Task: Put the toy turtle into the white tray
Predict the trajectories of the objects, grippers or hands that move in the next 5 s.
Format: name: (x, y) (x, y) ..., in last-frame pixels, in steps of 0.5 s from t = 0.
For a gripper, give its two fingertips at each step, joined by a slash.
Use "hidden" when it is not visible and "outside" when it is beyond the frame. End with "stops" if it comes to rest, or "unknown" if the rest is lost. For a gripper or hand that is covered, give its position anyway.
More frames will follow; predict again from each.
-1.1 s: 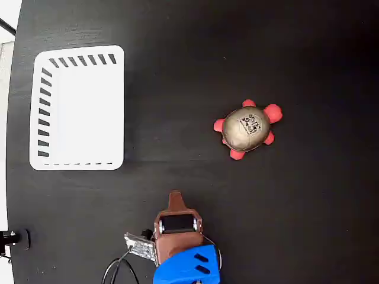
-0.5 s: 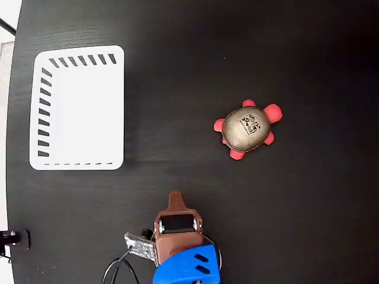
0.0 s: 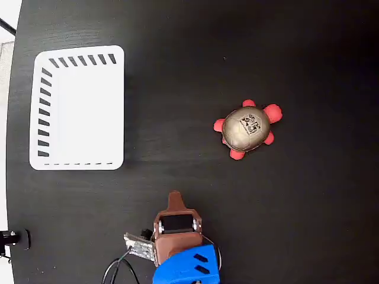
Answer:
red toy turtle with gold shell: (248, 128) (248, 128) (248, 128) (248, 128) (248, 128) (248, 128) (248, 128) (248, 128) (250, 128) (235, 127) (183, 123)
brown robot gripper: (175, 191)/(175, 195) (175, 186)/(176, 190) (207, 163)/(208, 168) (226, 141)/(231, 153) (234, 107)/(248, 145) (233, 106)/(251, 146) (232, 110)/(252, 147) (233, 112)/(253, 147) (236, 111)/(255, 146) (220, 111)/(239, 146) (165, 102)/(187, 144)

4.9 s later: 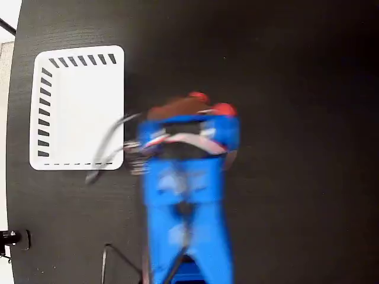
red toy turtle with gold shell: (195, 124) (110, 114) (86, 108) (82, 110) stops
brown robot gripper: (178, 104)/(199, 145) (90, 94)/(114, 136) (69, 89)/(89, 130) (65, 92)/(86, 130) (62, 95)/(82, 131) (60, 92)/(81, 133) (64, 91)/(85, 131) (93, 113)/(99, 126) (153, 151)/(154, 158) (164, 183)/(166, 188) (169, 190)/(170, 194)

